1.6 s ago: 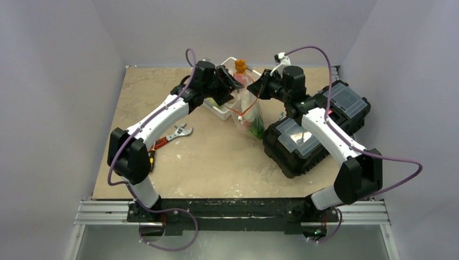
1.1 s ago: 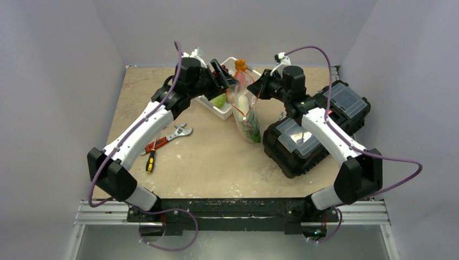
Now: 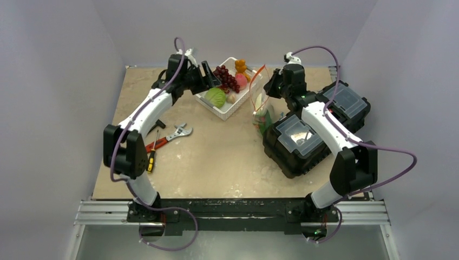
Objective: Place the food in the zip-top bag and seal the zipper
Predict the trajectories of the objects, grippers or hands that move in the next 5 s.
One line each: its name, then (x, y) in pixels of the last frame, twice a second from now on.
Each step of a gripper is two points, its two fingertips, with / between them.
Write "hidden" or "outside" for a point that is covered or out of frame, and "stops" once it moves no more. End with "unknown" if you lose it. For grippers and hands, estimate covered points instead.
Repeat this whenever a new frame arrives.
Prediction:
clear zip-top bag with orange zipper: (262, 101) (261, 100) (260, 100) (260, 100) (260, 100) (259, 100) (258, 100) (255, 105) (252, 110) (249, 110) (248, 109)
green cabbage: (216, 98) (216, 98) (216, 98) (216, 98) (217, 97) (219, 90) (219, 76) (243, 80) (247, 86) (240, 99) (243, 104)
white and green vegetable: (260, 108) (259, 107) (259, 106) (258, 106) (258, 106) (257, 106) (256, 106) (252, 109) stops
robot's left gripper: (209, 88)/(221, 84) (206, 83)/(222, 87) (205, 92)/(224, 97) (206, 89)/(225, 94) (209, 95)/(223, 99) (217, 91)/(220, 92) (210, 66)/(216, 68) (241, 83)/(245, 84) (241, 86)/(245, 86) (233, 99)/(239, 99) (232, 101)/(240, 100)
robot's right gripper: (265, 87)/(266, 87) (262, 87)/(263, 87) (261, 86)/(262, 86) (261, 86)/(262, 86) (260, 86)/(261, 86) (260, 86)/(261, 86) (259, 86)/(260, 86) (254, 88)/(255, 88) (252, 88)/(252, 89) stops

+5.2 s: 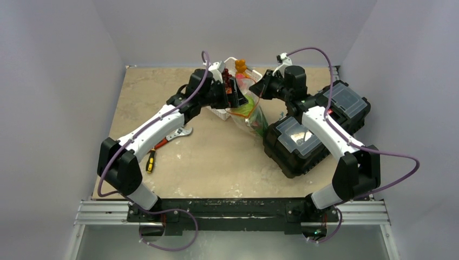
clear zip-top bag with orange zipper: (248, 109) (248, 109) (250, 102) (265, 91) (264, 95) (264, 96) (263, 96) (263, 96) (263, 96) stops
green cabbage: (244, 107) (252, 123) (254, 119) (268, 108) (267, 113) stops
garlic bulb: hidden hidden (232, 98) (231, 99) (229, 101) (219, 111) (216, 112) (216, 113) (215, 112) (212, 104) (213, 92)
dark purple grape bunch: (225, 78) (225, 78) (225, 78) (228, 78) (227, 80) (220, 90) stops
white plastic basket: (227, 88) (227, 88) (227, 88) (227, 88) (226, 90) (221, 99) stops
pink peach: (241, 80) (241, 80) (241, 80) (241, 80) (240, 83) (234, 96) stops
orange knobbly food piece: (243, 70) (243, 70) (243, 70) (243, 70) (242, 72) (239, 85) stops
small red grape bunch: hidden hidden (223, 88) (223, 88) hidden (216, 99) hidden hidden hidden hidden (215, 99)
white and green vegetable: (249, 111) (247, 108) (250, 102) (265, 89) (264, 94) (263, 95) (262, 95) (262, 95) stops
dark green vegetable: (260, 124) (261, 121) (263, 115) (278, 104) (277, 106) stops
robot's left gripper: (230, 103)/(247, 101) (224, 94)/(242, 96) (201, 92)/(221, 89) (218, 88)/(230, 86) (218, 99)/(229, 94) (202, 107)/(214, 101) (212, 110)/(225, 106) (209, 113)/(222, 110) (211, 113)/(220, 111) (205, 98)/(214, 96) (211, 91)/(220, 90)
robot's right gripper: (250, 88)/(251, 88) (249, 88)/(250, 88) (257, 82)/(258, 82) (270, 74)/(271, 74) (270, 76)/(270, 76) (269, 76)/(270, 77) (269, 76)/(270, 76) (268, 77)/(268, 77) (267, 77)/(267, 78) (264, 80)/(265, 80) (262, 82)/(262, 82)

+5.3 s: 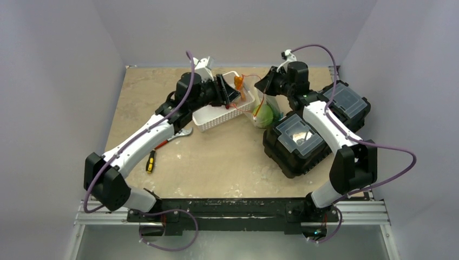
dark purple grape bunch: (220, 92) (220, 94) (220, 94) (220, 94) (220, 94) (220, 94) (218, 92) (214, 89) (208, 82) (211, 79) (238, 82)
robot's left gripper: (231, 94)/(239, 93) (236, 92)/(248, 89) (229, 79)/(249, 76) (207, 91)/(229, 88) (200, 94)/(219, 89) (206, 92)/(222, 86) (207, 93)/(220, 88) (211, 90)/(212, 89) (205, 83)/(206, 82) (207, 82)/(208, 82) (234, 83)/(235, 83)

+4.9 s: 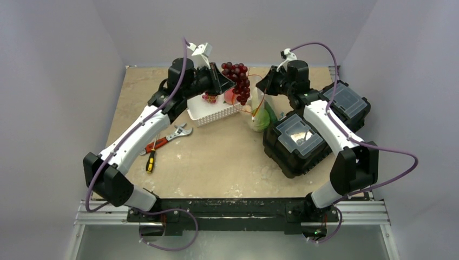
clear zip-top bag with orange zipper: (257, 103) (255, 103) (252, 104) (251, 105) (251, 106) (251, 106) (243, 114) (231, 129) (208, 151) (199, 157) (199, 157)
green cabbage: (259, 119) (258, 119) (255, 120) (255, 121) (255, 122) (255, 122) (247, 133) (232, 150) (218, 167) (213, 172) (212, 173)
garlic bulb: (247, 110) hidden hidden hidden hidden hidden hidden hidden (212, 158) stops
dark purple grape bunch: (237, 81) (241, 88) (244, 94) (244, 96) (243, 97) (242, 98) (240, 105) (231, 124) (208, 150) (196, 158) (195, 158)
white and green vegetable: (257, 102) (258, 103) (258, 106) (258, 107) (258, 107) (258, 107) (250, 119) hidden (190, 171) stops
dark green vegetable: (270, 113) (270, 115) (267, 118) (267, 119) (267, 119) (267, 119) (259, 132) (241, 154) (218, 176) (211, 184) (211, 185)
robot's left gripper: (233, 83)/(234, 83) (242, 90)/(243, 90) (245, 96)/(248, 95) (241, 97)/(250, 94) (219, 101)/(230, 100) (226, 110)/(228, 110) (227, 115)/(228, 115) (226, 135)/(226, 135) (211, 145)/(212, 145) (206, 146)/(207, 146) (204, 147)/(205, 146)
robot's right gripper: (257, 85)/(257, 85) (255, 86)/(256, 86) (251, 86)/(252, 86) (251, 86)/(252, 86) (251, 87)/(251, 87) (250, 87)/(251, 87) (250, 89)/(250, 89) (231, 112)/(232, 112) (202, 137)/(203, 137) (210, 149)/(219, 140) (226, 157)/(236, 141)

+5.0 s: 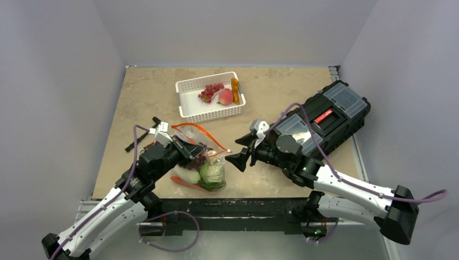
garlic bulb: (212, 155) (212, 155) (208, 156) (203, 158) hidden hidden (200, 164) stops
dark purple grape bunch: (195, 158) (195, 158) (192, 157) (188, 156) (184, 159) stops
robot's left gripper: (204, 147)/(205, 147) (204, 147)/(205, 146) (182, 141)/(195, 141) (197, 134)/(204, 159) (208, 140)/(210, 163) (209, 133)/(211, 158) (211, 144)/(211, 157) (210, 150)/(210, 151) stops
robot's right gripper: (225, 157)/(234, 142) (217, 160)/(222, 147) (215, 147)/(216, 145) (208, 149)/(209, 147) (209, 152)/(209, 150) (208, 155)/(208, 153) (209, 156)/(209, 154) (211, 154)/(211, 153) (221, 152)/(226, 140) (218, 151)/(219, 145) (215, 148)/(215, 145)

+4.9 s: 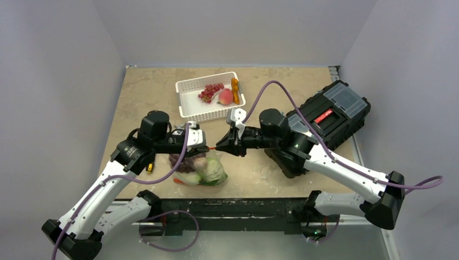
robot's right gripper: (215, 148)/(216, 145) (215, 152)/(216, 147) (215, 152)/(216, 147) (216, 152)/(218, 142) (217, 152)/(219, 143) (218, 150)/(221, 139) (217, 152)/(217, 146) (217, 151)/(217, 149) (212, 152)/(212, 150) (208, 154)/(208, 152) (213, 159)/(213, 148)

